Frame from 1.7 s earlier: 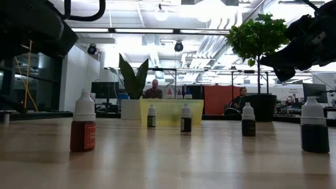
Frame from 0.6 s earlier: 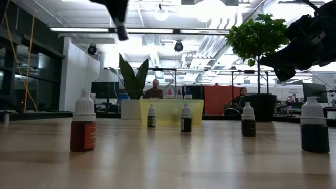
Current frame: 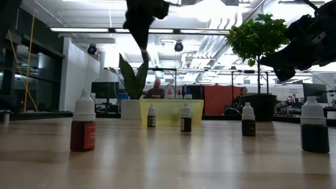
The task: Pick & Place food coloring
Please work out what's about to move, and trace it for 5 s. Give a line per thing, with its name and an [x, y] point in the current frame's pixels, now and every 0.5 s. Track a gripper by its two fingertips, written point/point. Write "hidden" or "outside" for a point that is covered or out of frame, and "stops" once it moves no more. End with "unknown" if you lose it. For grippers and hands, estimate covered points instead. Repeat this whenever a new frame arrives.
purple food coloring bottle: [145, 54] [153, 78] [159, 99] [156, 109] [157, 112] [158, 113] hidden hidden hidden hidden hidden
robot's left gripper: [143, 50]/[144, 50] [152, 76]/[153, 76] [158, 97]/[159, 97] [153, 107]/[154, 108] [151, 111]/[153, 111] [151, 111]/[154, 112] [154, 105]/[160, 107] [173, 89]/[178, 89] [173, 74]/[175, 73] [164, 68]/[168, 67] [144, 65]/[147, 64]

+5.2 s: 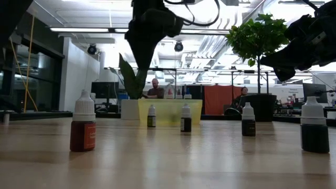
green-label food coloring bottle: [151, 116] [151, 116] [151, 116] [151, 116] [151, 116] [151, 116] [152, 115] [152, 115] [155, 103] [158, 75] [166, 54]
robot's left gripper: [141, 69]/[145, 69] [142, 88]/[149, 87] [151, 99]/[159, 98] [150, 107]/[158, 107] [150, 107]/[158, 107] [147, 113]/[155, 114] [147, 113]/[154, 113] [149, 113]/[152, 113] [153, 101]/[155, 101] [156, 70]/[159, 69] [164, 52]/[166, 51]

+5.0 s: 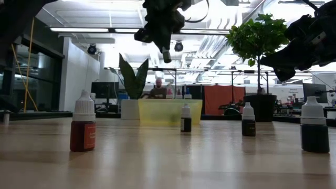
green-label food coloring bottle: [166, 54] [153, 71] [160, 94] [165, 108] hidden hidden hidden hidden hidden hidden hidden
robot's left gripper: [164, 52]/[166, 51] [150, 69]/[152, 68] [158, 91]/[161, 91] [164, 106]/[167, 106] [163, 106]/[166, 106] [161, 109]/[164, 109] [161, 112]/[164, 112] [159, 111]/[166, 112] [165, 90]/[175, 89] [163, 60]/[167, 56] [164, 36]/[163, 27]

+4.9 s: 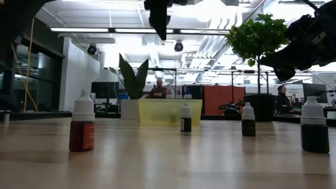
dark bottle with pale label: [186, 118] [186, 118] [186, 118] [186, 118] [186, 118] [186, 118] [186, 118] [181, 90] [174, 66] [164, 55] [153, 61]
robot's left gripper: [164, 41]/[163, 34] [168, 54]/[161, 46] [178, 97]/[170, 96] [192, 102]/[185, 101] [193, 117]/[187, 117] [187, 119]/[181, 120] [187, 116]/[185, 116] [184, 101]/[183, 101] [175, 65]/[177, 63] [163, 53]/[164, 53] [155, 61]/[156, 60]

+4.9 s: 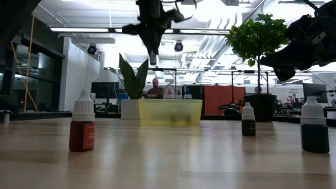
dark bottle with pale label: [153, 56] [152, 78] [151, 100] [149, 111] [150, 113] [150, 113] hidden hidden hidden hidden hidden
robot's left gripper: [153, 55]/[154, 55] [156, 80]/[158, 80] [151, 96]/[153, 96] [152, 109]/[154, 109] [154, 111]/[156, 110] [152, 110]/[154, 111] [150, 110]/[156, 111] [149, 106]/[156, 106] [164, 84]/[169, 83] [176, 52]/[181, 50] [151, 34]/[165, 27]

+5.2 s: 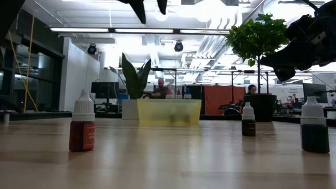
red-orange food coloring bottle: [83, 122] [83, 122] [83, 122] [83, 122] [83, 122] [83, 122] [83, 122] [83, 122] [88, 108] [114, 22] [146, 7]
robot's left gripper: [145, 26]/[163, 18] [102, 10]/[127, 1] outside [45, 56]/[85, 42] [70, 102]/[104, 101] [68, 103]/[99, 103] [69, 109]/[98, 110] [70, 112]/[92, 113] [83, 104]/[86, 104] [107, 16]/[112, 11] outside

